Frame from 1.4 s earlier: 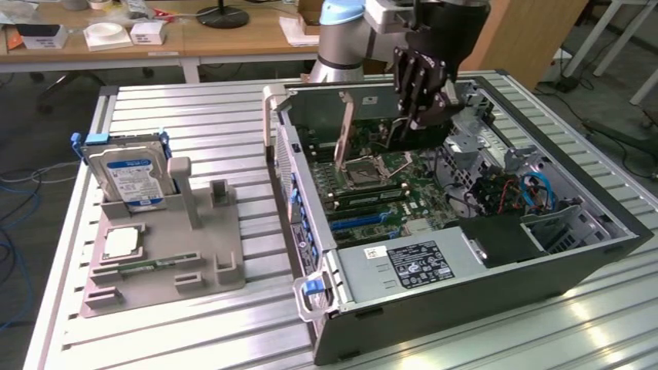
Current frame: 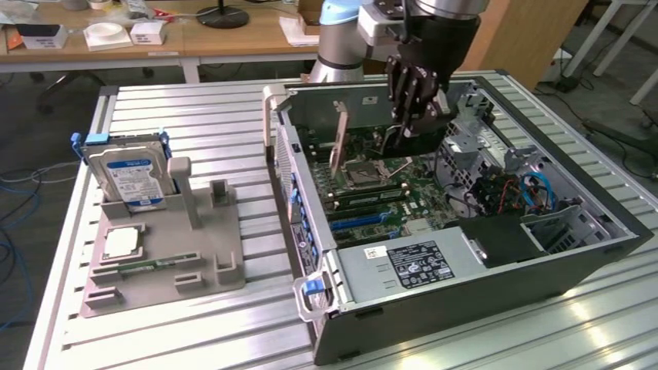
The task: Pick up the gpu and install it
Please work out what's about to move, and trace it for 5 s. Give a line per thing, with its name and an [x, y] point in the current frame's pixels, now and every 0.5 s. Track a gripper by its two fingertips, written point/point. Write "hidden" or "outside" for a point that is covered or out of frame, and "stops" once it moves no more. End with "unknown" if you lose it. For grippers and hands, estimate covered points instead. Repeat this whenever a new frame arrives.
black graphics card with metal bracket: [388, 143] [385, 146] [383, 150] [381, 153] [379, 157] [377, 161] [375, 164] [374, 166] [373, 168] stops
gripper: [396, 140]/[401, 148] [394, 144]/[399, 152] [392, 148]/[396, 156] [389, 150]/[393, 158] [387, 154]/[392, 162] [386, 157]/[390, 166] [383, 160]/[387, 168] [383, 162]/[387, 170] [382, 164]/[387, 172] [380, 166]/[384, 174] [379, 168]/[383, 177]

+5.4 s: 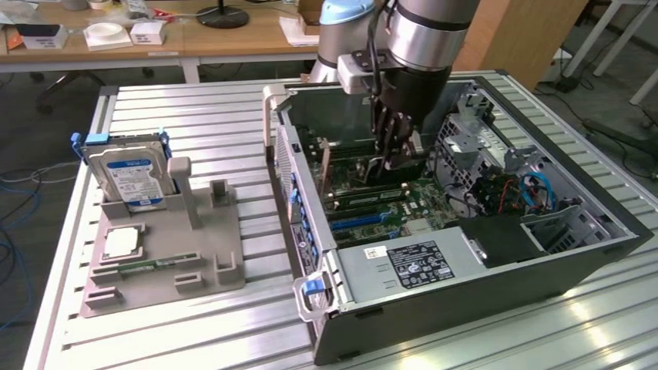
black graphics card with metal bracket: [372, 173] [372, 175] [371, 176] [371, 178] [370, 179] [369, 181] [368, 183] stops
gripper: [379, 170]/[383, 178] [379, 172]/[383, 180] [379, 173]/[383, 182] [378, 175]/[382, 184] [377, 177]/[381, 185] [376, 179]/[380, 188] [376, 181]/[380, 190] [374, 182]/[378, 191] stops

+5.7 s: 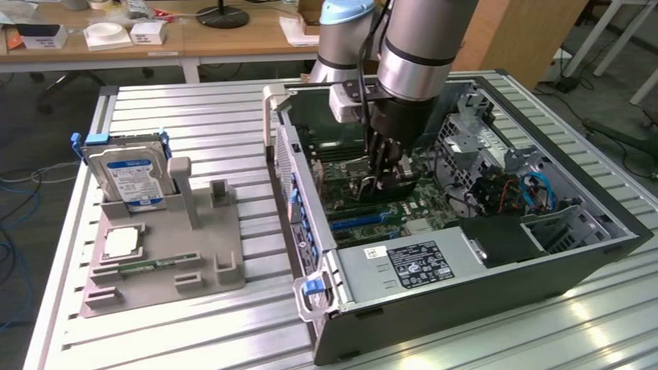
black graphics card with metal bracket: [365, 188] [364, 189] [364, 190] [363, 191] [362, 192] [362, 193] [361, 195] [361, 196] stops

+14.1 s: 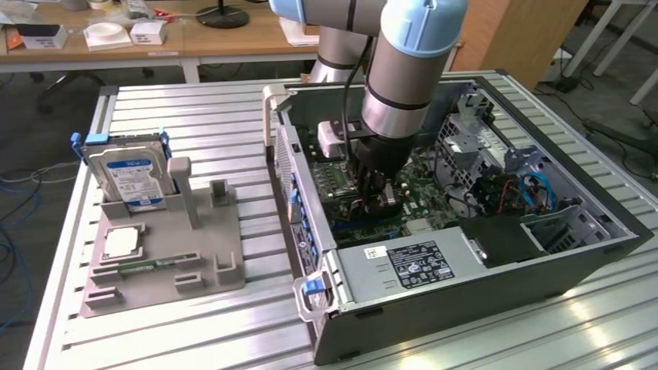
gripper: [361, 209]/[365, 217] [361, 209]/[365, 217] [361, 210]/[364, 218] [360, 212]/[363, 221] [360, 212]/[363, 221] [360, 212]/[363, 220] [359, 208]/[365, 223] [360, 203]/[366, 218] [361, 201]/[367, 216] [362, 198]/[368, 213] [363, 196]/[369, 211]

